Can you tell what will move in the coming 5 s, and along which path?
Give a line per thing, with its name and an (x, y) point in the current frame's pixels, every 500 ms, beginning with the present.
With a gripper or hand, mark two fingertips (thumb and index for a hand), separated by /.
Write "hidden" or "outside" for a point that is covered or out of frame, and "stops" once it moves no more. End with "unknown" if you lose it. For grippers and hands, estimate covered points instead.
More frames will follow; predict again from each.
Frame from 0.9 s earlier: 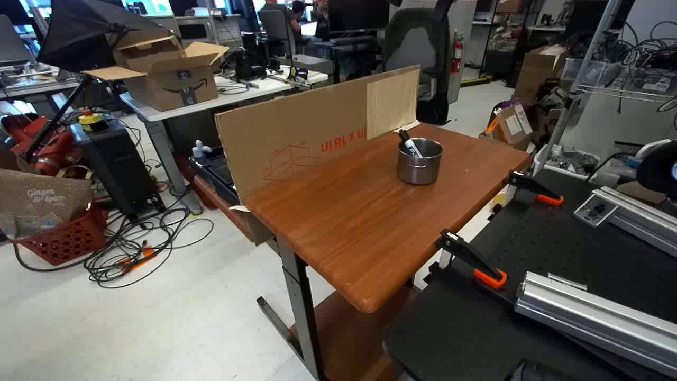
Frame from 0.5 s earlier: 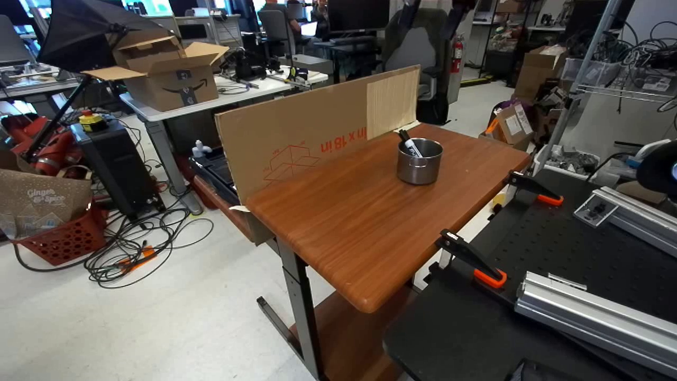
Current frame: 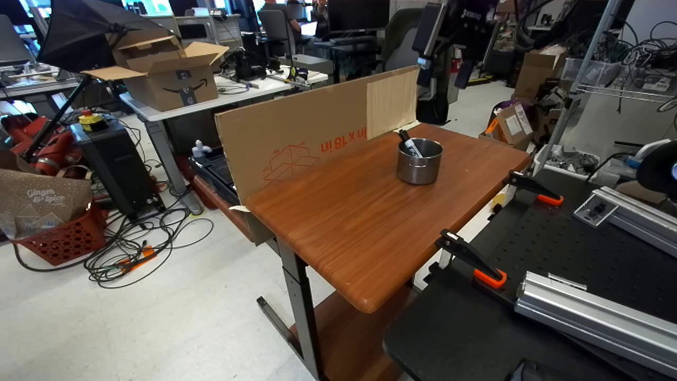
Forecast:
white marker with black cap: (413, 147) (413, 147) (413, 147) (413, 146) (413, 144) (413, 141) (421, 133) (442, 117) (463, 102) (456, 118) (448, 135)
black robot gripper: (423, 85)/(460, 87) (415, 103)/(450, 101) (408, 123)/(438, 116) (403, 135)/(427, 127) (401, 132)/(418, 126) (400, 129)/(410, 124) (408, 120)/(414, 117) (432, 102)/(438, 100) (455, 84)/(461, 83) (445, 104)/(451, 102) (434, 124)/(441, 122)
operator's hand: outside (664, 44)/(644, 57) (658, 57)/(636, 69) (654, 61)/(633, 73) (660, 47)/(639, 59) (665, 33)/(645, 44) (665, 31)/(645, 42) (656, 49)/(637, 59) (647, 67)/(628, 76) (636, 82)/(616, 91) (624, 98)/(605, 106)

